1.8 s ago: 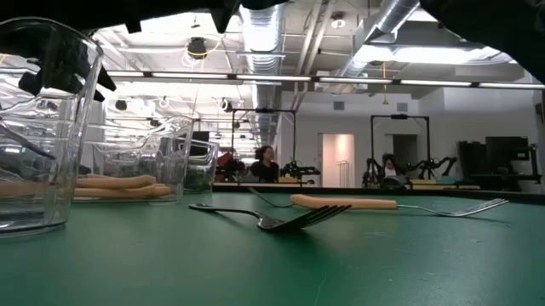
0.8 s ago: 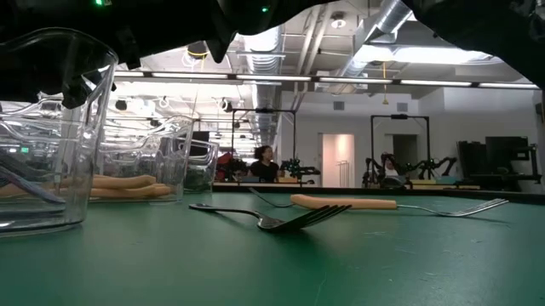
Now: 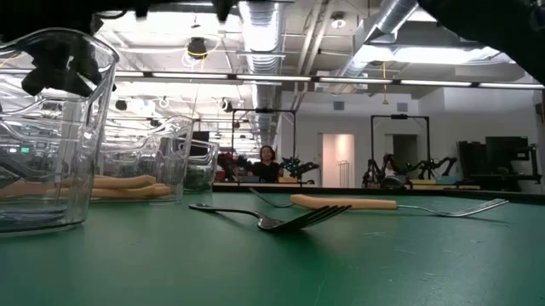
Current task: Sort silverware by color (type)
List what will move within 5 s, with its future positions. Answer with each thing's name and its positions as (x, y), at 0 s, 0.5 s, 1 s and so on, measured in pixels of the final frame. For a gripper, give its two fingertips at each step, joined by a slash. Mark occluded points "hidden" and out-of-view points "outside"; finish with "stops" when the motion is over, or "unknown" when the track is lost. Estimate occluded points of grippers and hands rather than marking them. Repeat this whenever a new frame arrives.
robot's left gripper: (105, 100)/(115, 91) (105, 100)/(115, 91) (105, 100)/(115, 91) (104, 99)/(115, 91) (107, 95)/(119, 85) (106, 97)/(118, 86) outside outside outside outside (74, 15)/outside
robot's right gripper: outside outside outside (282, 58)/(286, 65) (293, 63)/(297, 68) (244, 35)/(253, 45) (218, 42)/(231, 53) (239, 34)/(251, 46) (230, 84)/(245, 93) (204, 160)/(226, 164) (201, 203)/(240, 206)

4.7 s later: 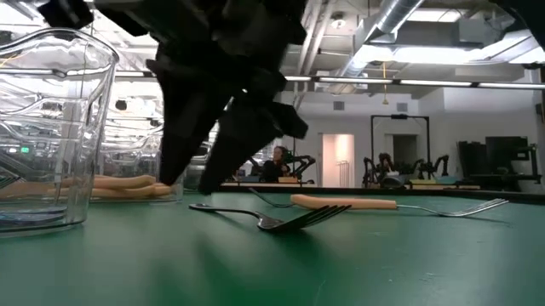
black metal fork: (270, 218) (270, 218) (270, 218) (273, 217) (276, 216) (278, 216) (284, 211) (288, 208) stops
robot's left gripper: outside (53, 40)/(44, 21) (24, 62)/(12, 44) (13, 51)/outside (33, 61)/(18, 43) (44, 65)/(30, 48) (48, 67)/(35, 50) stops
robot's right gripper: (180, 186)/(216, 193) (211, 207)/(249, 208) (222, 207)/(255, 207) (199, 225)/(234, 226) (219, 238)/(244, 237) (232, 235)/(232, 235) (242, 199)/(243, 199) (256, 171)/(263, 172) (276, 178)/(287, 177) (283, 207)/(296, 203) (303, 234)/(313, 229)

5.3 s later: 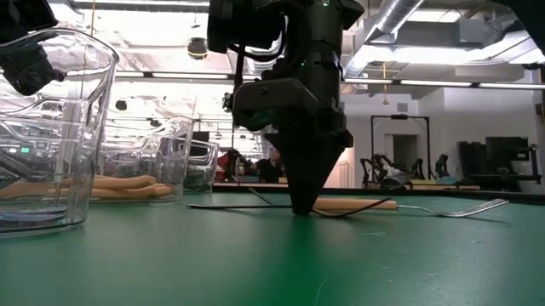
black metal fork: (290, 207) (299, 208) (298, 211) (271, 205) (267, 177) (248, 126) (215, 69) (198, 54) (182, 76) (170, 96) (162, 112)
fork with wooden handle: (398, 206) (398, 206) (398, 206) (398, 206) (410, 206) (427, 207) stops
bluish metal fork: (307, 202) (307, 202) (307, 202) (309, 202) (324, 201) (342, 200) stops
robot's left gripper: (49, 67)/(37, 50) (49, 67)/(37, 50) (49, 67)/(37, 50) (48, 67)/(35, 50) (46, 66)/(33, 49) (50, 68)/(39, 51) (53, 69)/(43, 52) (51, 68)/(41, 51) (52, 69)/(43, 52) (53, 69)/(44, 53) (57, 70)/(48, 54)
robot's right gripper: (318, 243)/(323, 241) (321, 244)/(322, 244) (296, 245)/(297, 245) (246, 217)/(247, 217) (272, 172)/(272, 172) (232, 122)/(232, 122) (215, 70)/(215, 70) (208, 52)/(208, 52) (182, 70)/(182, 70) (174, 90)/(174, 90) (166, 118)/(167, 118)

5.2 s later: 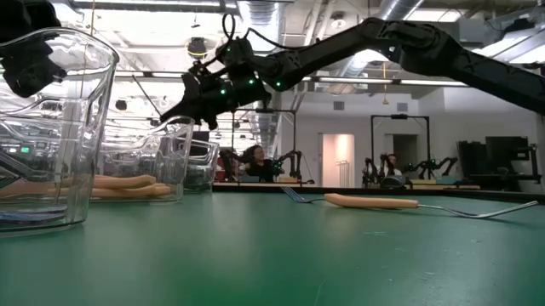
black metal fork: (158, 113) (152, 129) (152, 129) (156, 146) (158, 159) stops
robot's right gripper: (163, 118)/(163, 118) (160, 140)/(160, 140) (160, 141)/(160, 141) (159, 141)/(161, 142) (159, 140)/(163, 143) (162, 124)/(168, 128) (186, 95)/(191, 99) (245, 91)/(251, 94) (294, 118)/(300, 120) (303, 99)/(307, 102) (319, 41)/(322, 47)

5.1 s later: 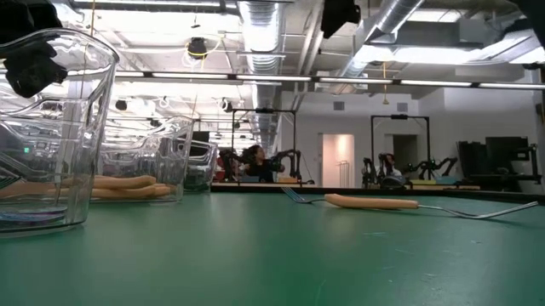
robot's right gripper: (323, 34)/(326, 41) (340, 45)/(342, 52) (330, 61)/(334, 73) (334, 116)/(340, 126) (347, 124)/(353, 130) (351, 144)/(356, 149) (375, 149)/(382, 155) (415, 165)/(422, 170) (423, 198)/(431, 199) (424, 221)/(433, 216) (453, 226)/(459, 222)

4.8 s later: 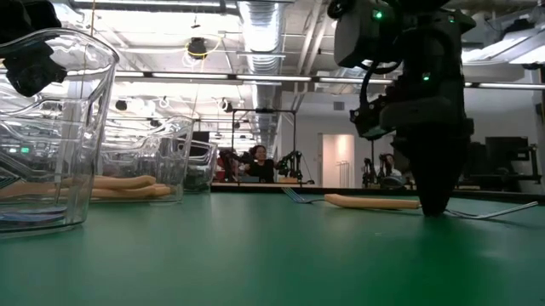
fork with wooden handle: (427, 207) (435, 206) (397, 182) (317, 136) (249, 73) (234, 40) (237, 33) (214, 28) (180, 23) (155, 16) (135, 8)
robot's right gripper: (447, 231)/(455, 225) (460, 225)/(461, 224) (431, 201)/(431, 201) (331, 152)/(332, 152) (238, 73)/(239, 74) (232, 49)/(233, 50) (232, 39)/(232, 40) (214, 38)/(215, 38) (176, 31)/(176, 31) (156, 23)/(157, 24) (135, 26)/(136, 27)

